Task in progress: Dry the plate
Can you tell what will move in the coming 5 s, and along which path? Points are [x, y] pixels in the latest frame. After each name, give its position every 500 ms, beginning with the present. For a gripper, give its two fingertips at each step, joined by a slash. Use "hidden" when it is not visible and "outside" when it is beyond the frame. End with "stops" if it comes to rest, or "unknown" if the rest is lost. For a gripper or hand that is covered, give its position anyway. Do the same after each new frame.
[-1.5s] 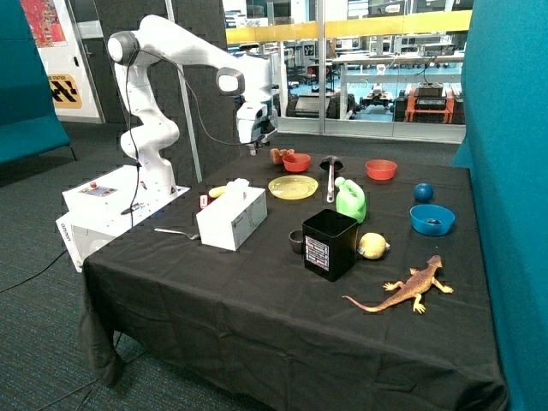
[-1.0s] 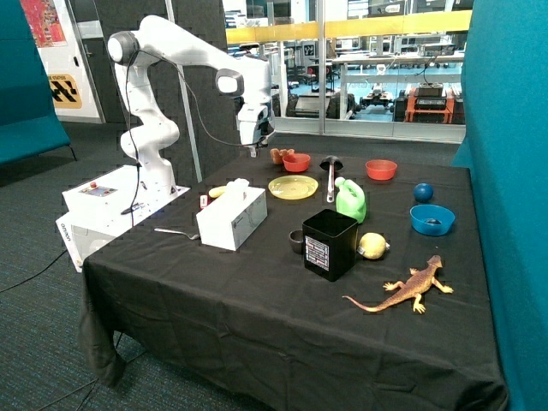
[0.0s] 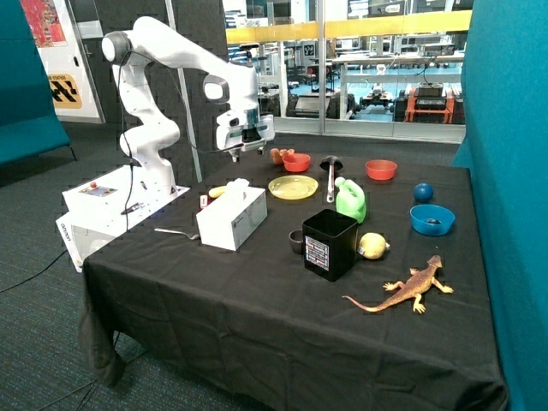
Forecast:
gripper: [238, 161]/[259, 156] [229, 167]/[252, 162] [234, 173]/[249, 170] [241, 176]/[254, 172] [236, 180]/[255, 175] [231, 182]/[251, 176] [231, 188]/[250, 182] [235, 192]/[252, 187] [237, 193]/[251, 189] [239, 192]/[246, 190] [242, 190]/[243, 190]

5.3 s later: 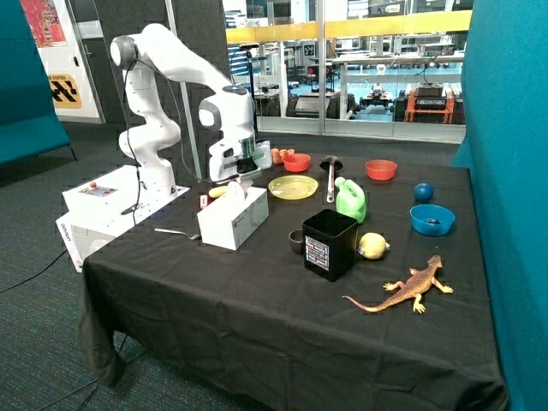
white paper tissue: [239, 189] [242, 185] [244, 180] [254, 172] [265, 163] [274, 158] [280, 166] [283, 177] [283, 183] stops
gripper: [244, 188]/[244, 188] [245, 179]/[245, 179] [245, 173]/[245, 173] [249, 161]/[249, 161] [265, 148]/[265, 148] [275, 147]/[275, 147] [279, 156]/[279, 156] [282, 167]/[282, 167] [283, 174]/[283, 174] [283, 176]/[283, 176] [285, 170]/[285, 170]

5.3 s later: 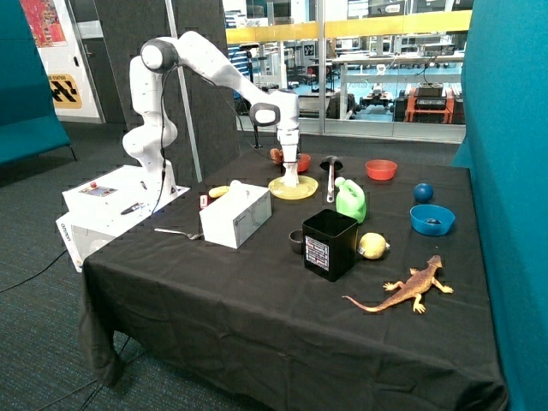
white paper tissue: [290, 177] [298, 181] [295, 183] [291, 186] [288, 188] [285, 185] [288, 183] [300, 182] [303, 184] [297, 184] [290, 184]
gripper: [291, 169]/[291, 169] [300, 172]/[300, 172] [305, 177]/[305, 177] [303, 184]/[303, 184] [284, 185]/[285, 185] [280, 181]/[280, 181] [290, 176]/[290, 176] [303, 174]/[303, 174] [306, 178]/[306, 178] [301, 182]/[301, 182] [290, 176]/[290, 176]

